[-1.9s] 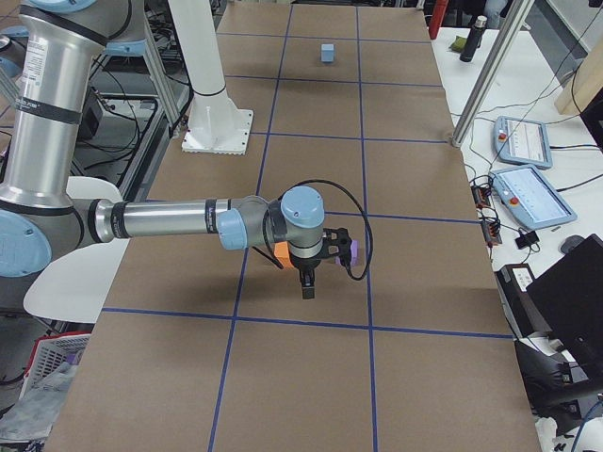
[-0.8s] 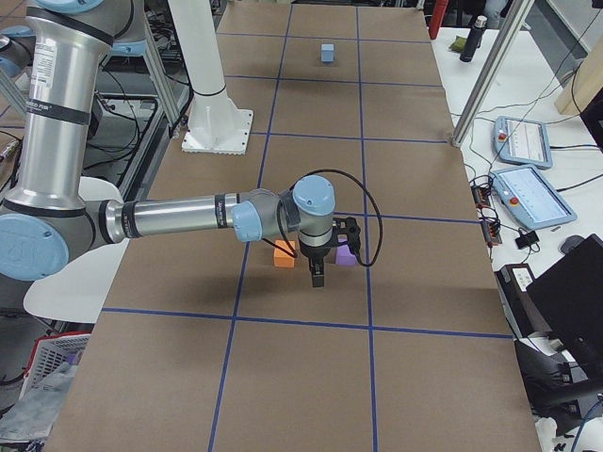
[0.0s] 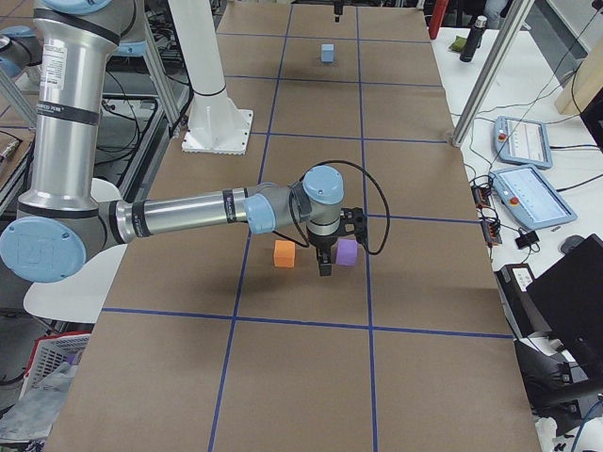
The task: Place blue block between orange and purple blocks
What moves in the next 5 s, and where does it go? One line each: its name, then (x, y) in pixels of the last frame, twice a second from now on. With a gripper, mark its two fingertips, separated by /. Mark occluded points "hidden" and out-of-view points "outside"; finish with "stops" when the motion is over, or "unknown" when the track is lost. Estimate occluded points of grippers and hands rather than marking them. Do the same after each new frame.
light blue block: (327, 53) (327, 53) (327, 53) (327, 54) (328, 59) (330, 74) (333, 90) (331, 105) (327, 119) (323, 132) (323, 132)
robot's left gripper: (337, 14)/(334, 20) (332, 39)/(331, 46) (327, 46)/(326, 55) (325, 51)/(324, 60) (328, 58)/(327, 63) (340, 60)/(339, 66) (333, 90)/(333, 98) (324, 123)/(324, 131) (321, 131)/(321, 139) (332, 115)/(332, 127) (345, 78)/(342, 89)
robot's right gripper: (320, 244)/(324, 272) (320, 244)/(324, 272) (320, 244)/(324, 272) (320, 244)/(324, 272) (320, 244)/(324, 272) (320, 244)/(324, 272) (320, 243)/(324, 272) (320, 243)/(324, 271) (320, 242)/(324, 271) (324, 226)/(331, 253) (336, 181)/(345, 205)

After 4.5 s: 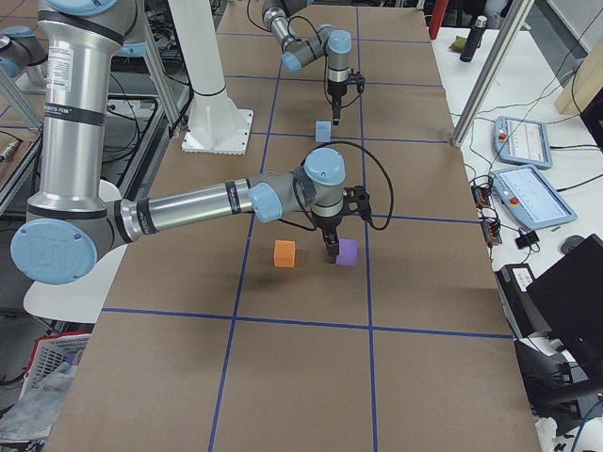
light blue block: (323, 132) (323, 132) (323, 132) (323, 132) (323, 132) (323, 132) (326, 136) (335, 147) (344, 159) (345, 178) (334, 208)
robot's left gripper: (331, 118)/(331, 130) (344, 83)/(342, 94) (355, 40)/(349, 50) (352, 5)/(345, 14) outside outside outside stops
robot's right gripper: (323, 229)/(329, 256) (335, 186)/(344, 211) (332, 141)/(338, 162) (326, 117)/(330, 134) (322, 115)/(324, 130) (320, 121)/(323, 135) (320, 129)/(322, 142) (324, 131)/(326, 140) (338, 142)/(341, 152) (343, 184)/(347, 197) (324, 235)/(327, 250)

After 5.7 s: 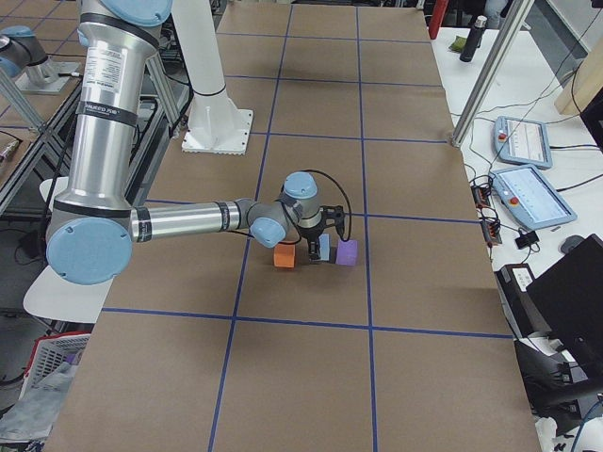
robot's right gripper: (317, 244)/(318, 258) (314, 241)/(315, 261) (316, 237)/(319, 260) (323, 251)/(330, 278) (311, 269)/(318, 300) (304, 275)/(309, 306) (305, 273)/(310, 305) (308, 270)/(311, 301) stops

